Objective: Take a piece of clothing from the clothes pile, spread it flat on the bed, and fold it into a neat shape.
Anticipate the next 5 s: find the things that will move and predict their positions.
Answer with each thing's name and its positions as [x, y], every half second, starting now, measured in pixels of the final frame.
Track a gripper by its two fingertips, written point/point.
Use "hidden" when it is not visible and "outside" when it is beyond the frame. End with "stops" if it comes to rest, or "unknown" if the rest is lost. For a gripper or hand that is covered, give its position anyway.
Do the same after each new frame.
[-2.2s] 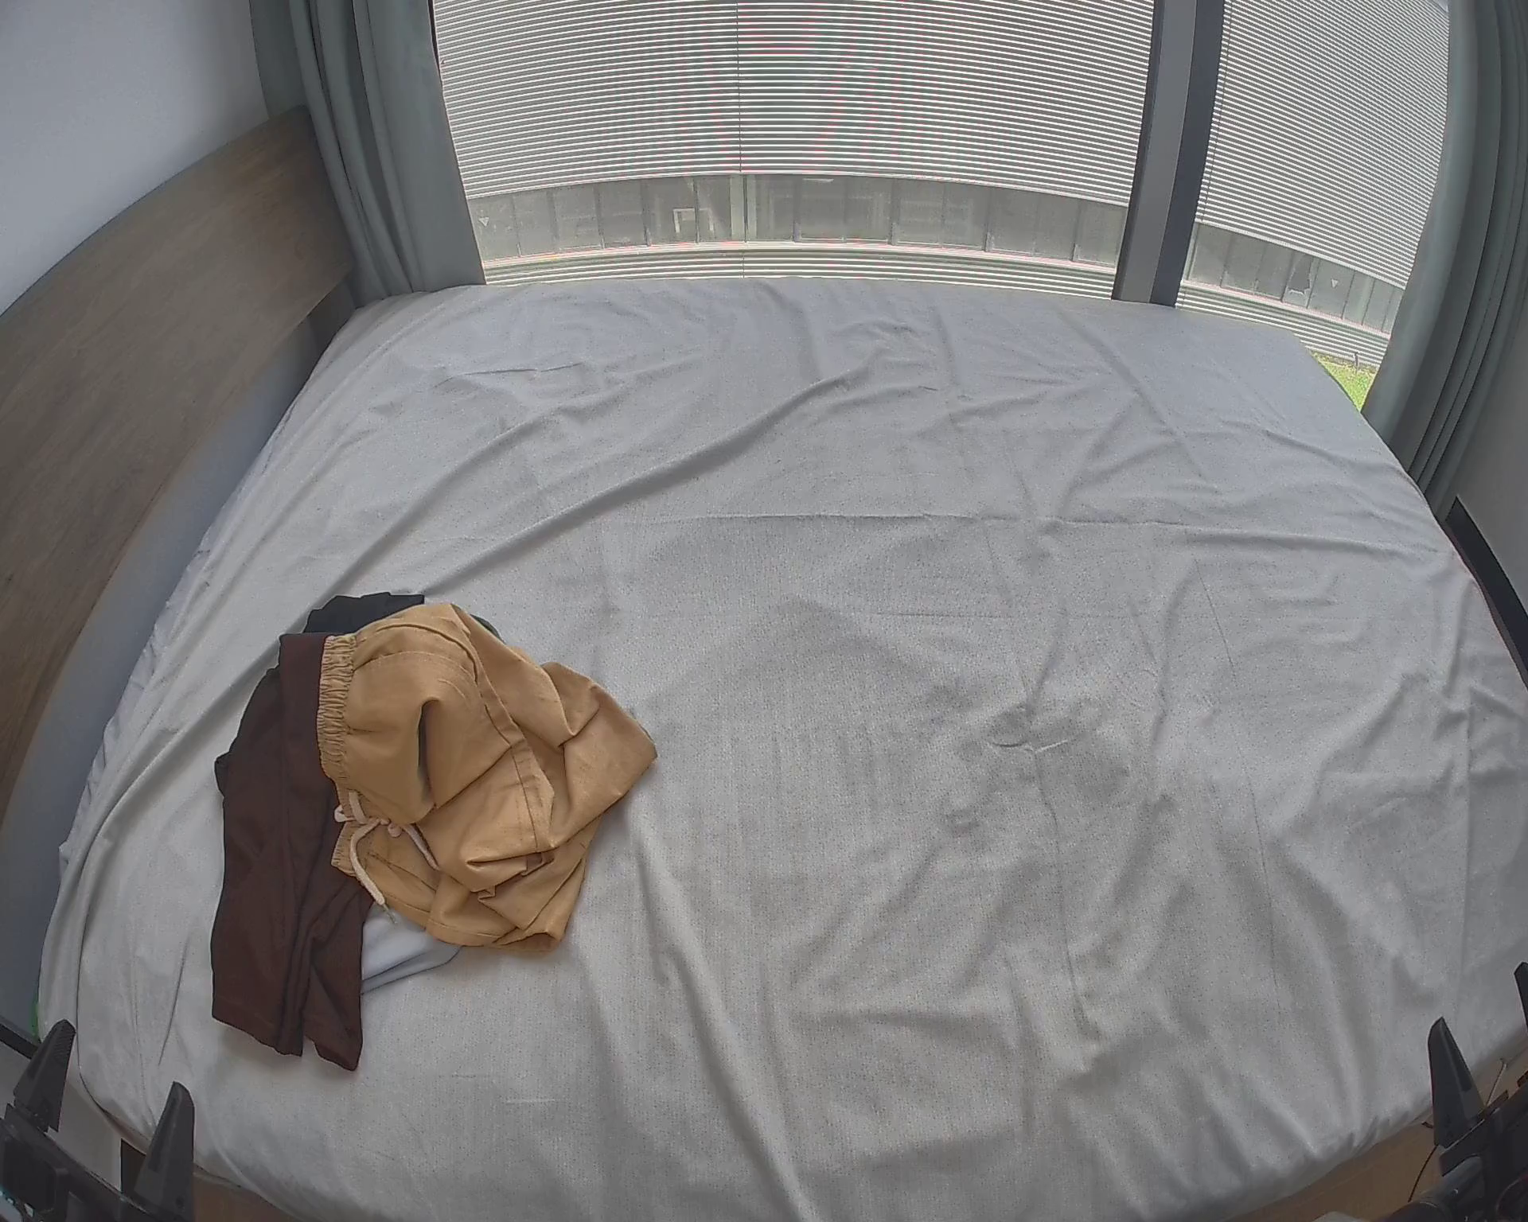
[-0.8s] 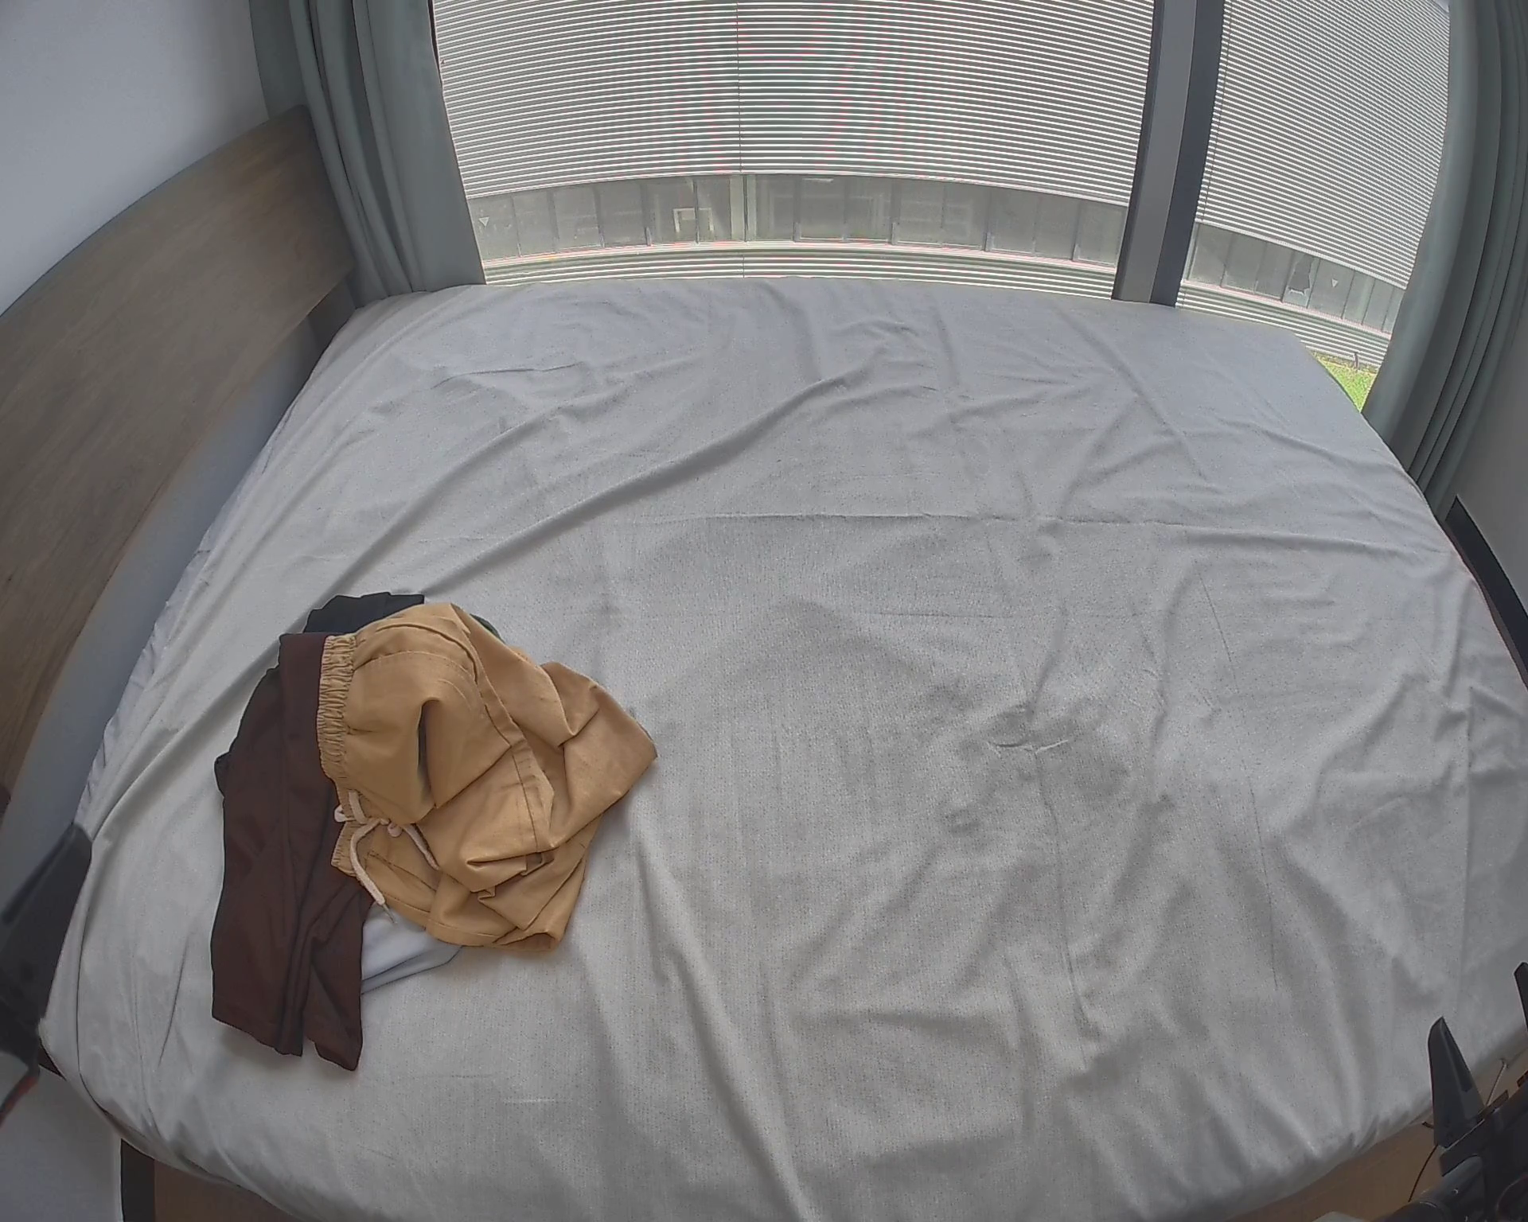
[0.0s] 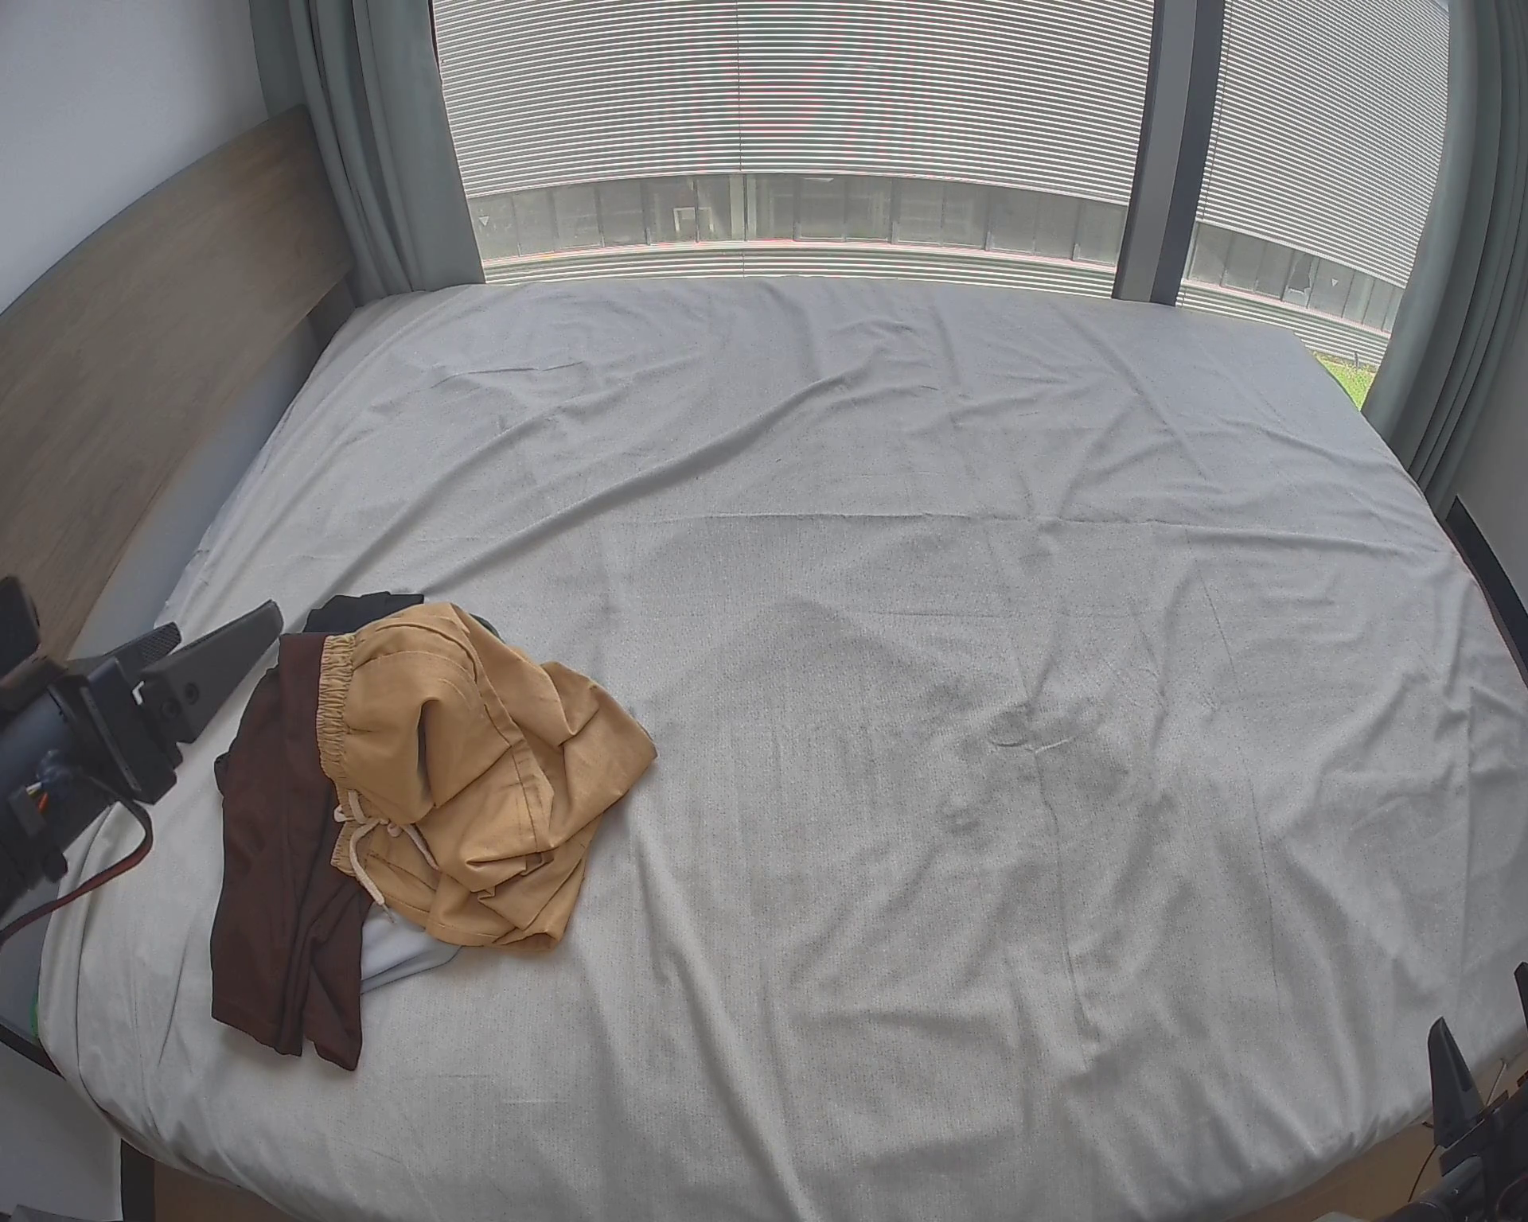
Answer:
robot's left gripper: [172, 627]/[267, 611] [222, 654]/[313, 620] [244, 671]/[326, 630] [266, 685]/[341, 639] [276, 694]/[346, 649] [308, 679]/[373, 629] [353, 669]/[414, 613] [375, 656]/[434, 601] [401, 662]/[458, 614] [422, 641]/[425, 638] [489, 602]/[493, 599]

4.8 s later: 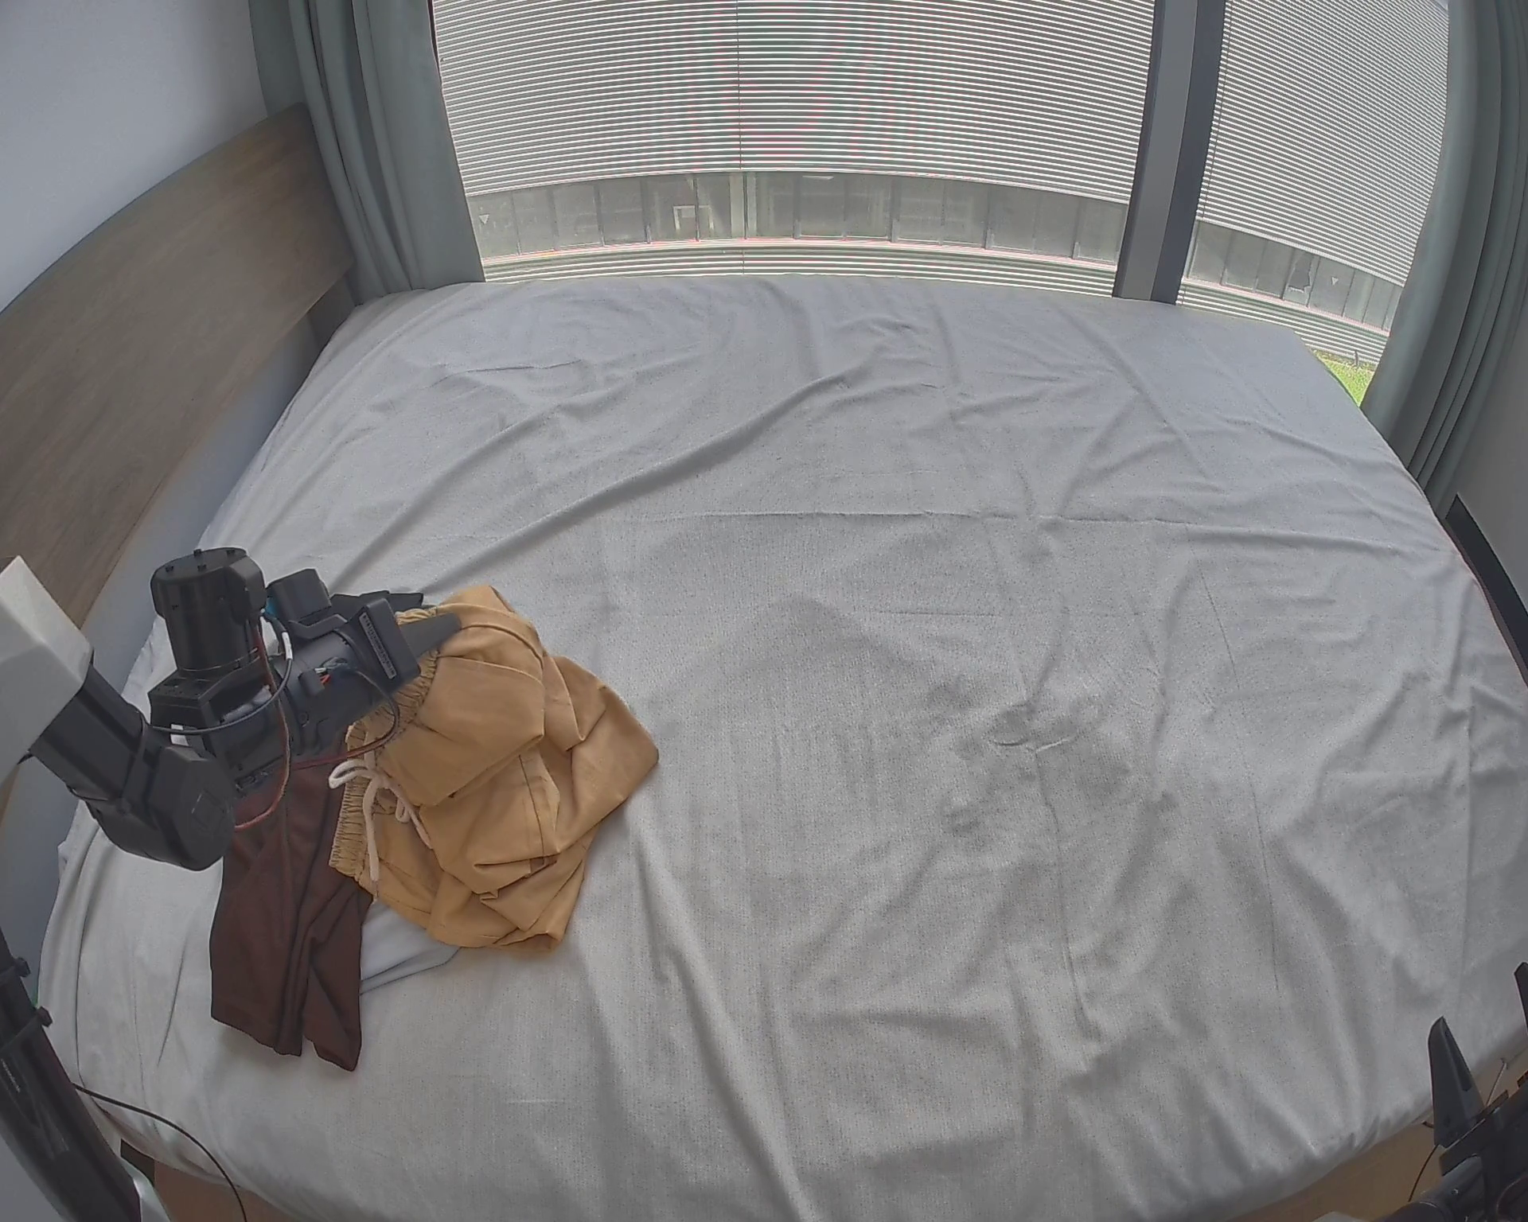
tan drawstring shorts: [485, 771] [501, 766] [539, 766] [627, 745] [713, 691] [814, 621] [900, 563] [922, 552] [923, 562] [840, 647] [767, 706]
robot's left gripper: [451, 622]/[454, 620] [515, 579]/[519, 577] [591, 585]/[596, 583] [702, 500]/[708, 497] [801, 411]/[808, 407] [878, 300]/[885, 294] [939, 147]/[944, 138] [939, 136]/[941, 126] [932, 173]/[933, 162] [804, 318]/[806, 309] [696, 396]/[699, 389]

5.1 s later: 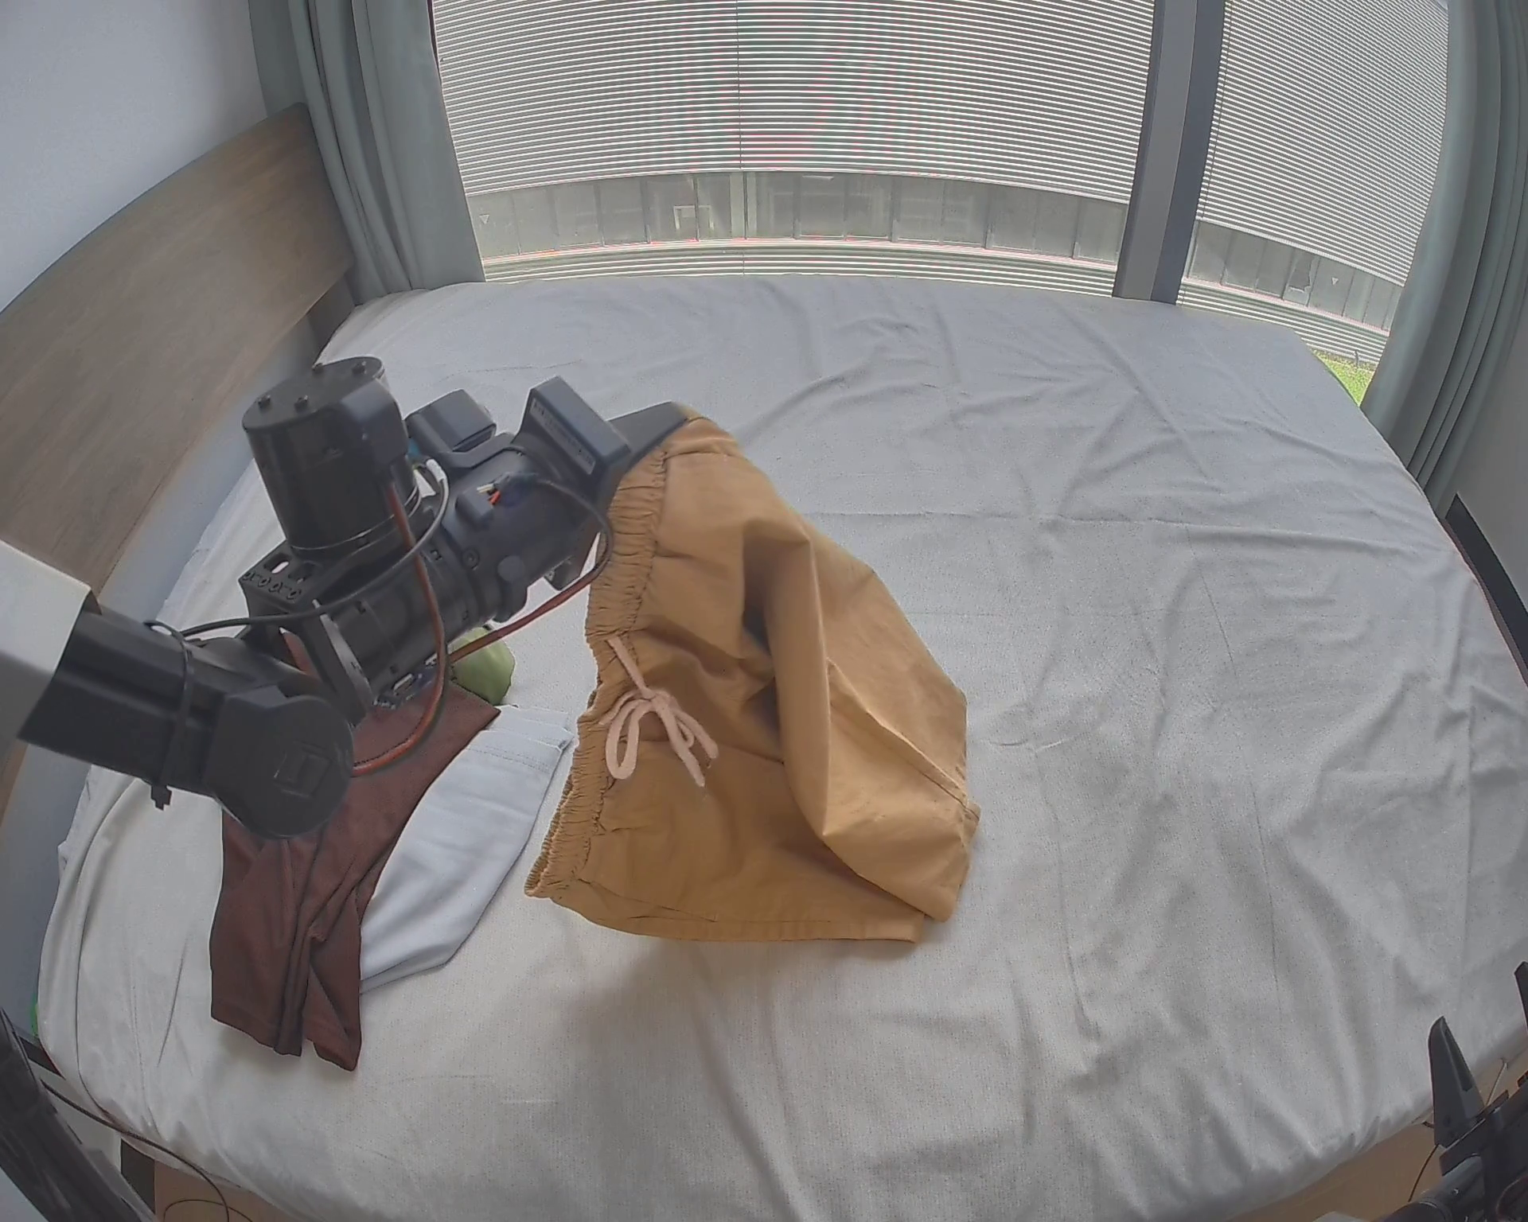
tan drawstring shorts: [752, 718] [727, 734] [719, 740] [716, 740] stops
robot's left gripper: [675, 417]/[679, 410] [607, 472]/[610, 467] [585, 505]/[589, 500] [576, 497]/[580, 493] [574, 496]/[578, 492] [563, 494]/[567, 490] [557, 499]/[561, 495] [553, 513]/[557, 509] [554, 524]/[557, 520] [550, 521]/[554, 517] [531, 532]/[535, 528]
robot's right gripper: [1446, 1013]/[1524, 962] [1445, 1014]/[1524, 962] [1450, 1009]/[1526, 957] [1526, 882]/outside [1359, 692]/[1406, 708] [1170, 640]/[1242, 679] [1062, 675]/[1129, 730] [1001, 708]/[1070, 757] [950, 737]/[1021, 783] [897, 761]/[969, 801] [881, 741]/[949, 784]

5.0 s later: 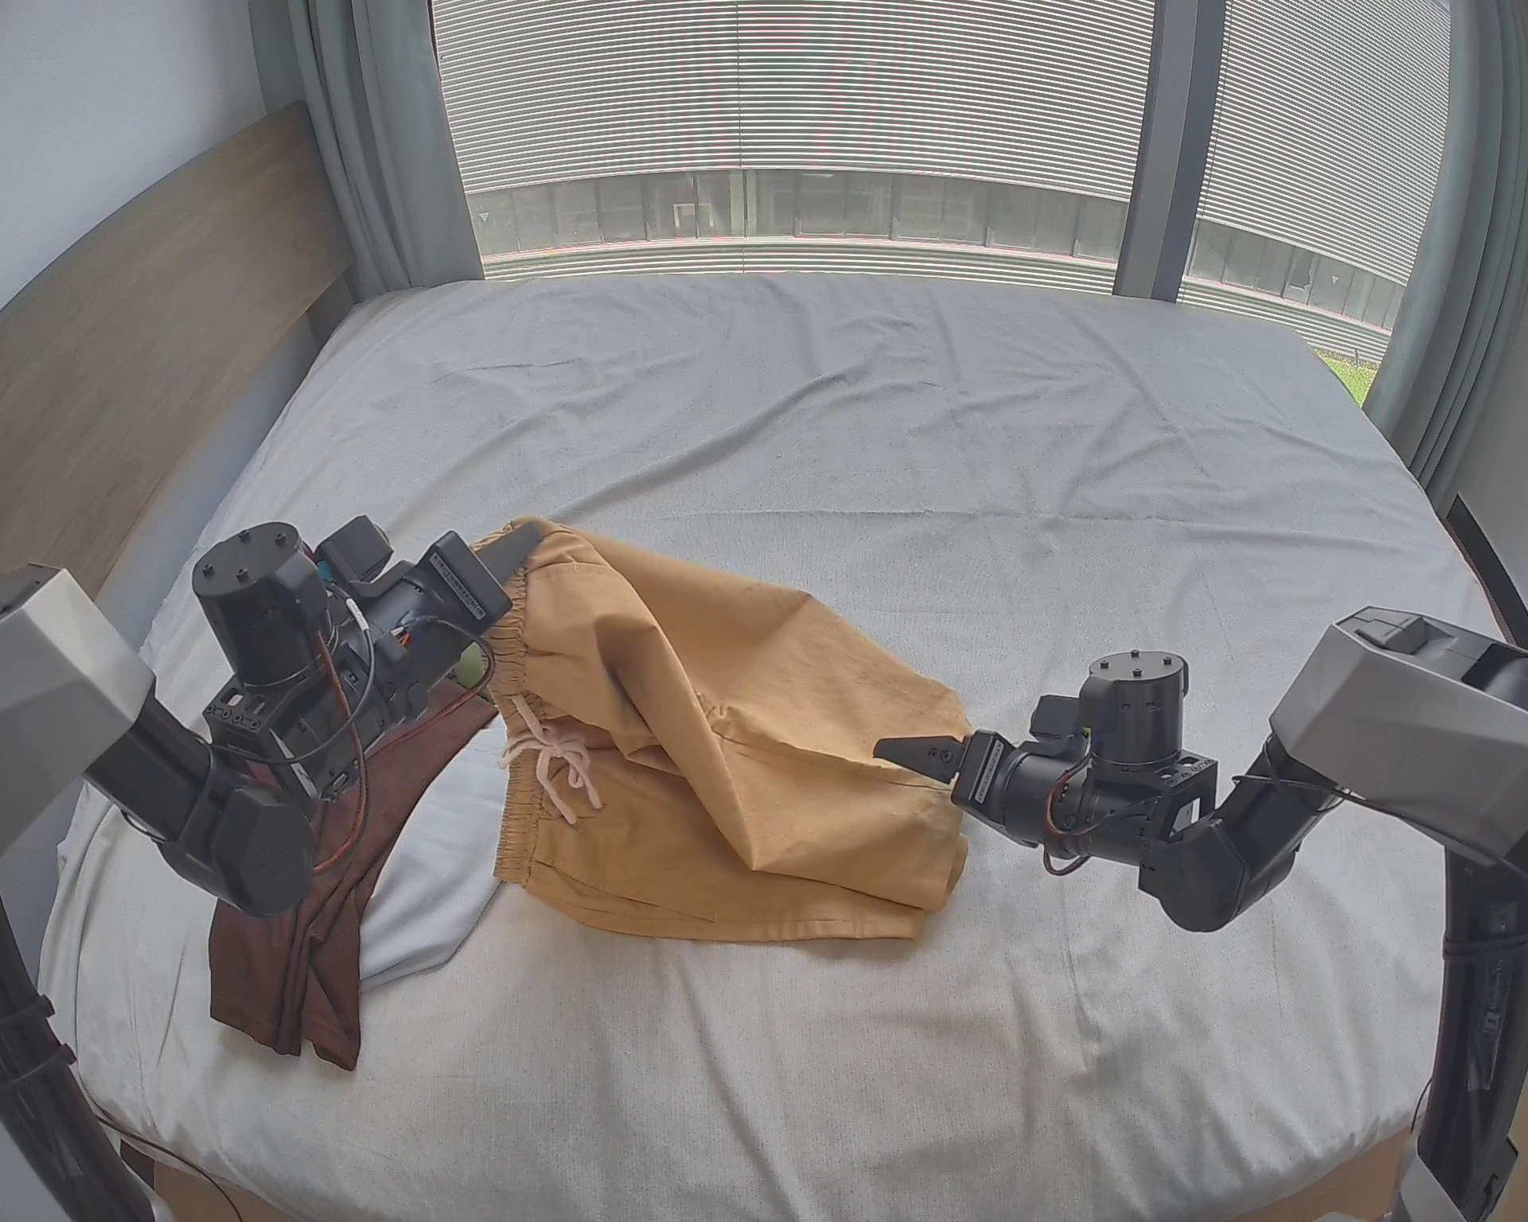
tan drawstring shorts: [707, 747] [707, 749] [707, 749] [712, 745] [731, 733] [766, 723] [792, 713] [805, 706] [807, 700] [791, 693] [774, 686]
robot's left gripper: [531, 532]/[535, 528] [534, 543]/[538, 540] [532, 543]/[536, 539] [522, 524]/[526, 521] [518, 542]/[521, 539] [511, 558]/[515, 555] [512, 573]/[516, 571] [502, 593]/[506, 592] [496, 585]/[500, 584] [484, 534]/[488, 532] [491, 516]/[494, 513]
robot's right gripper: [881, 741]/[949, 784] [869, 746]/[933, 785] [845, 749]/[893, 776] [887, 749]/[890, 750] [1009, 662]/[1011, 664] [1061, 597]/[1062, 600] [1132, 543]/[1132, 546] [1174, 510]/[1174, 514] [1184, 502]/[1184, 505] [1161, 504]/[1161, 507] [1125, 498]/[1126, 501]

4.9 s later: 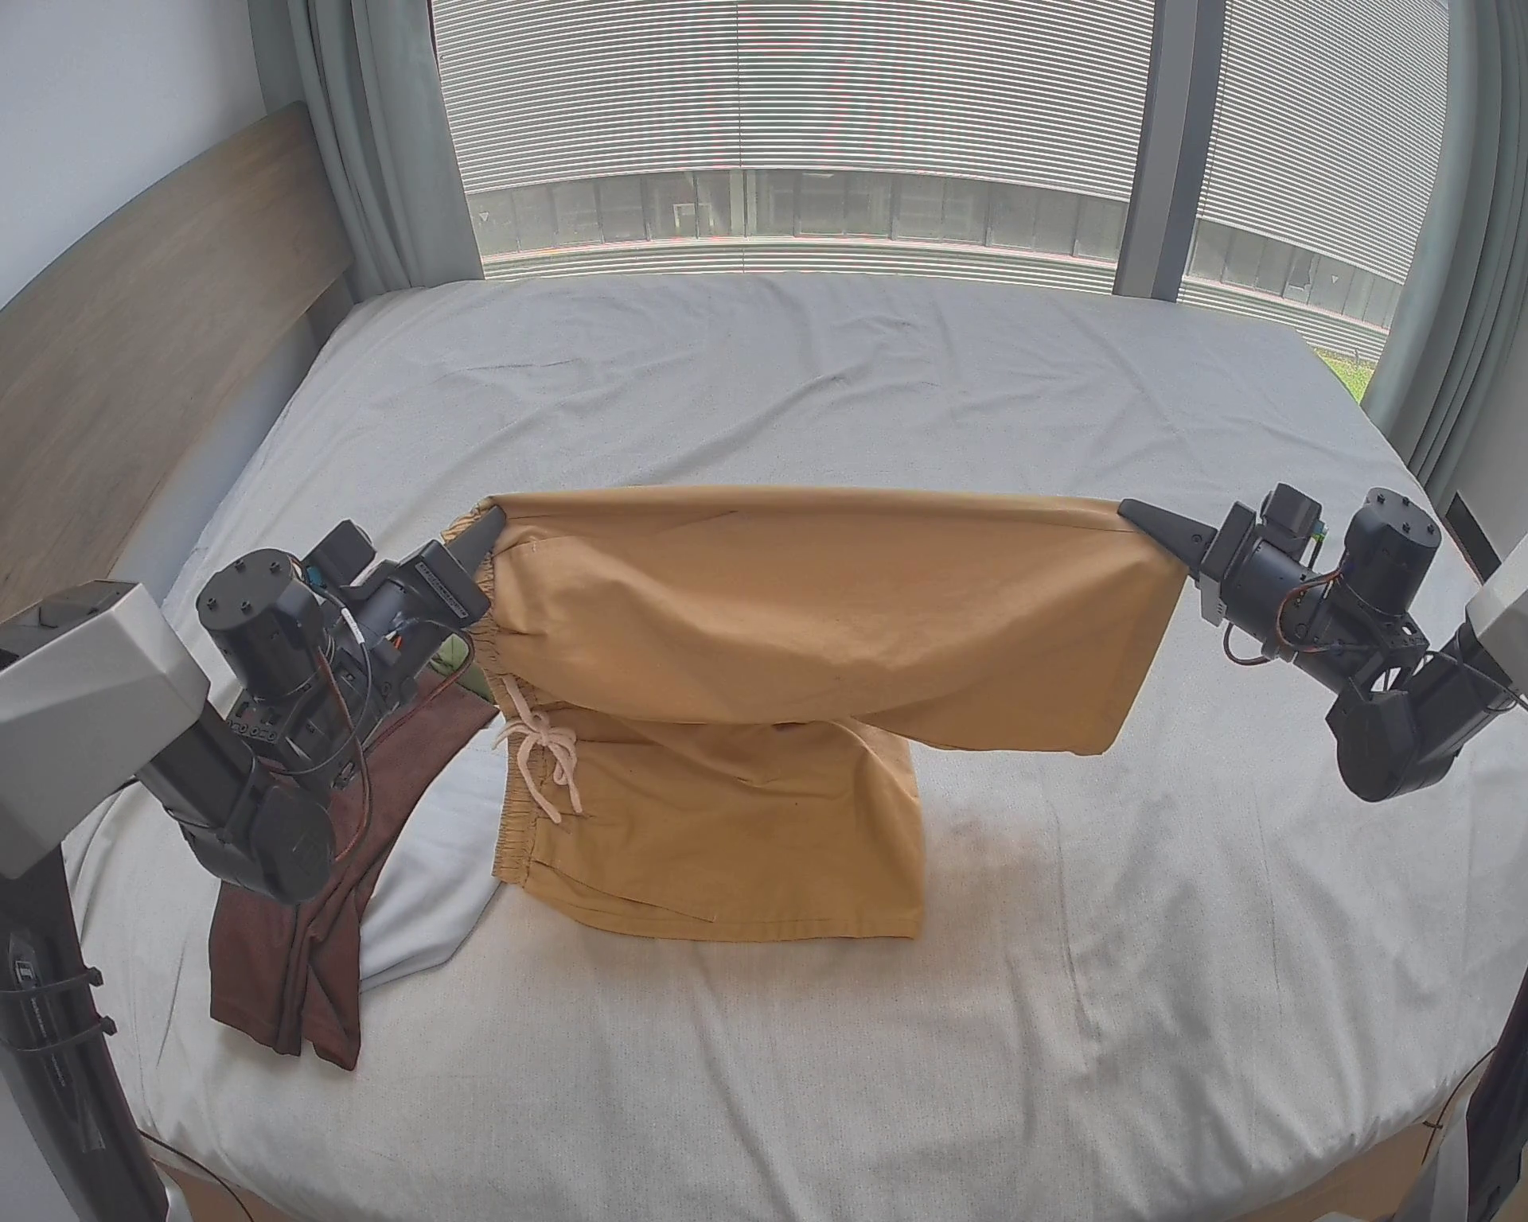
tan drawstring shorts: [776, 685] [769, 691] [762, 697] [744, 713] [735, 732] [738, 749] stops
robot's left gripper: [487, 515]/[491, 512] [503, 520]/[507, 518] [506, 525]/[510, 523] [503, 522]/[513, 515] [469, 538]/[530, 491] [460, 615]/[527, 568] [457, 693]/[524, 659] [455, 704]/[524, 672] [456, 704]/[525, 673] [460, 718]/[529, 687] [461, 720]/[530, 689]
robot's right gripper: [1131, 500]/[1131, 503] [1101, 491]/[1102, 493] [1059, 500]/[1061, 503] [1044, 504]/[1046, 507] [1037, 474]/[1064, 514] [1004, 641]/[1046, 666] [949, 753]/[997, 767] [887, 805]/[942, 816] [871, 825]/[916, 831] [906, 857]/[909, 857] [932, 857]/[935, 857]

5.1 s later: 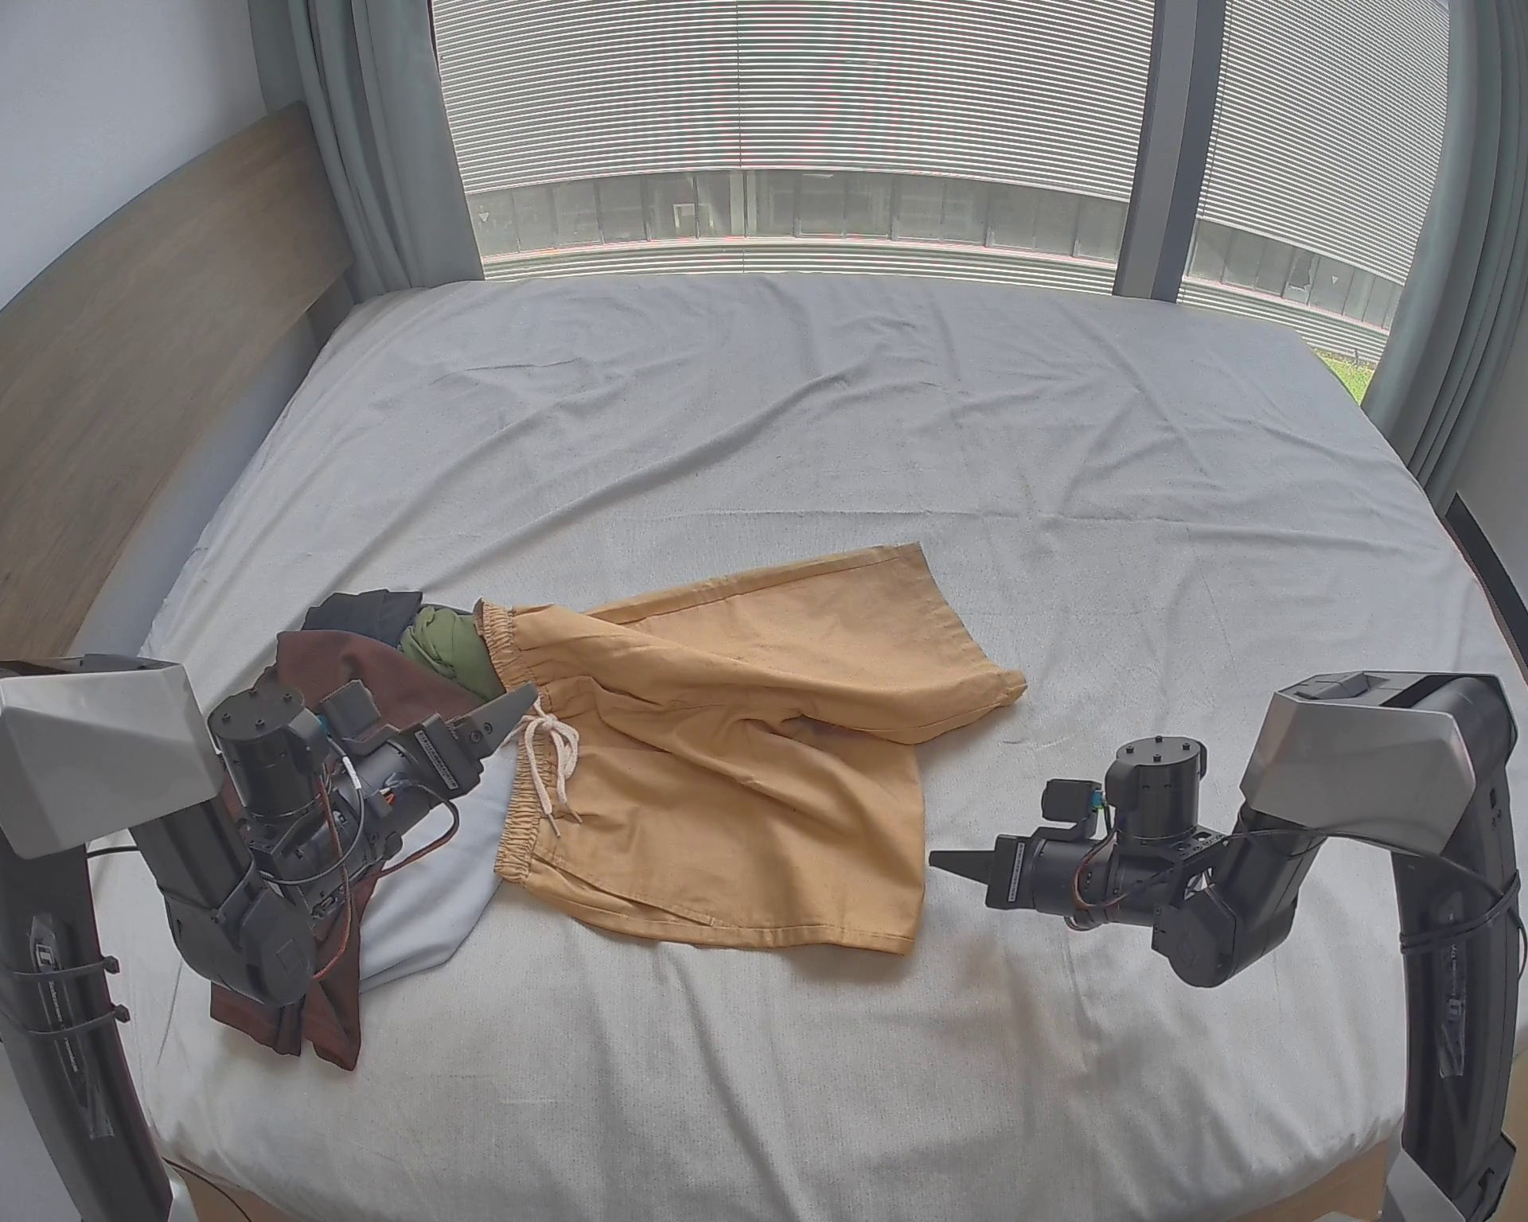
robot's right gripper: [934, 850]/[939, 850] [870, 840]/[934, 843] [871, 837]/[879, 837] [874, 859]/[879, 859] [840, 835]/[845, 835] [773, 807]/[778, 807] [704, 810]/[708, 809] [685, 824]/[693, 823] [714, 760]/[795, 765] [818, 813]/[895, 809] [774, 818]/[851, 812]

